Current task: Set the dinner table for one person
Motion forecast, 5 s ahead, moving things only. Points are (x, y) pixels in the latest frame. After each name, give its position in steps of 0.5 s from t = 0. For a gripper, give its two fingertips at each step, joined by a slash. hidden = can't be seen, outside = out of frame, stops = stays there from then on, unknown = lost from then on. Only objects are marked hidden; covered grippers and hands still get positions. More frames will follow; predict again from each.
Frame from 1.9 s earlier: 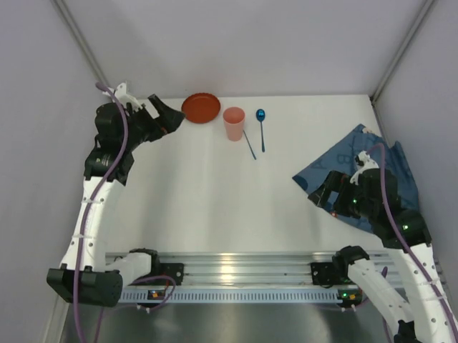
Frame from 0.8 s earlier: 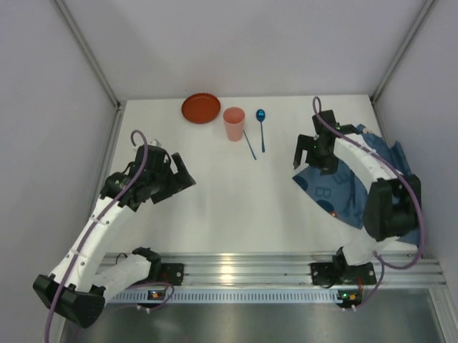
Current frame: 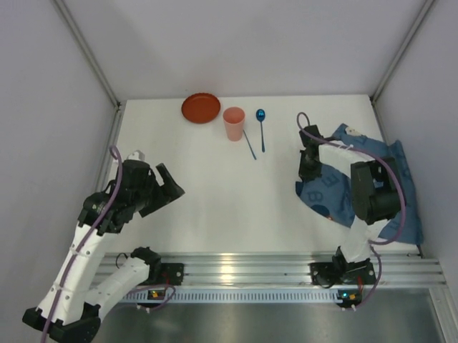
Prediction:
blue letter-print placemat: (364, 184) (311, 200) (278, 209) (278, 209) (279, 210) (267, 207) (256, 202) (245, 200) stops
pink cup: (234, 124) (234, 124) (234, 124) (234, 124) (234, 124) (234, 124) (234, 124) (234, 124) (234, 124) (235, 125) (254, 116)
robot's left gripper: (161, 204)/(183, 191) (161, 196)/(184, 184) (179, 200)/(201, 190) (208, 200)/(227, 197) (232, 194)/(232, 194) (196, 202)/(196, 202) (183, 189)/(183, 189) (162, 177)/(181, 170) (162, 177)/(183, 167) (170, 200)/(190, 191) (169, 196)/(189, 186)
robot's right gripper: (303, 181)/(303, 181) (215, 216)/(234, 210) (251, 200)/(275, 196) (293, 200)/(319, 202) (295, 194)/(319, 199) (306, 193)/(306, 193) (302, 193)/(302, 193) (294, 180)/(305, 184) (243, 109)/(262, 116) (233, 127)/(248, 135) (250, 123)/(251, 124)

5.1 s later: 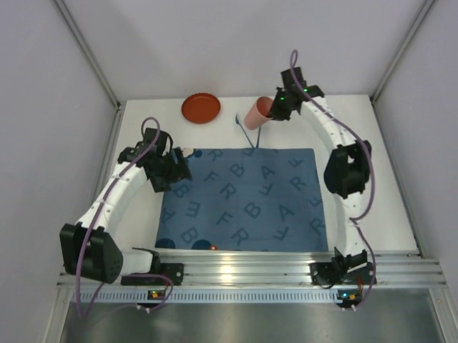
red plate: (201, 108) (201, 108) (201, 108) (201, 108) (201, 108) (201, 108) (195, 108) (186, 108) stops
pink cup: (259, 113) (300, 165) stops
blue fork: (246, 136) (246, 136) (246, 136) (246, 136) (246, 136) (235, 135) hidden hidden hidden hidden (189, 211)
robot's left gripper: (171, 188)/(191, 179) (198, 150)/(217, 142) (228, 136)/(245, 130) (231, 139)/(246, 133) (240, 133)/(247, 131) (232, 135)/(236, 135) (224, 134)/(224, 134) (197, 93)/(197, 93) (193, 143)/(193, 143) (191, 190)/(191, 190) (181, 205)/(197, 198)
robot's right gripper: (268, 118)/(269, 118) (310, 168)/(311, 169) (304, 163)/(312, 165) (304, 159)/(323, 162) (309, 167)/(329, 172) (308, 169)/(328, 174) (311, 170)/(331, 174) (308, 151)/(332, 155) (265, 105)/(284, 110) (249, 132)/(265, 137) (255, 124)/(262, 127)

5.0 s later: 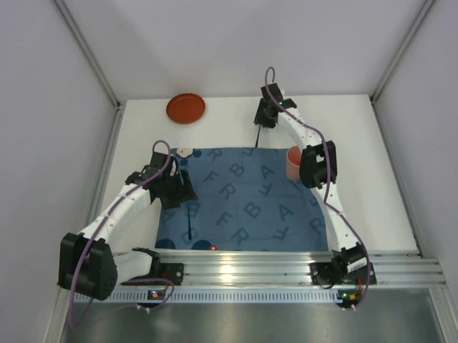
blue spoon: (260, 130) (260, 130) (265, 130) (274, 129) (283, 125) (266, 158) (274, 192) (290, 218) stops
robot's left gripper: (180, 205)/(197, 199) (179, 207)/(195, 201) (183, 207)/(199, 200) (184, 205)/(199, 199) (188, 197)/(203, 191) (189, 191)/(205, 186) (189, 193)/(204, 188) (192, 174)/(206, 169) (186, 145)/(203, 135) (173, 124)/(185, 112) (172, 118)/(178, 109)
robot's right gripper: (255, 124)/(262, 126) (259, 130)/(267, 130) (273, 128)/(275, 128) (278, 127)/(278, 127) (286, 119)/(286, 119) (252, 139)/(252, 139) (278, 192)/(278, 192) (288, 216)/(292, 216) (275, 177)/(293, 175) (288, 170)/(307, 167) (292, 163)/(310, 163)

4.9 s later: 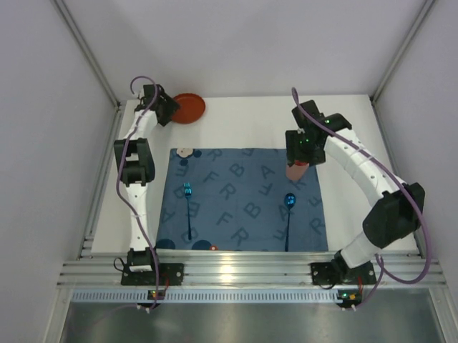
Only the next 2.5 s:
red plate: (185, 108) (197, 108) (225, 150) (245, 193) (244, 199) (244, 199)
robot's left gripper: (171, 120)/(179, 108) (181, 114)/(181, 114) (216, 139)/(216, 139) (215, 190)/(229, 188) (186, 179)/(207, 175) (158, 204)/(180, 199)
robot's right gripper: (292, 165)/(310, 164) (301, 156)/(319, 156) (297, 140)/(317, 144) (306, 169)/(328, 173) (317, 173)/(340, 176) (332, 217)/(347, 222)

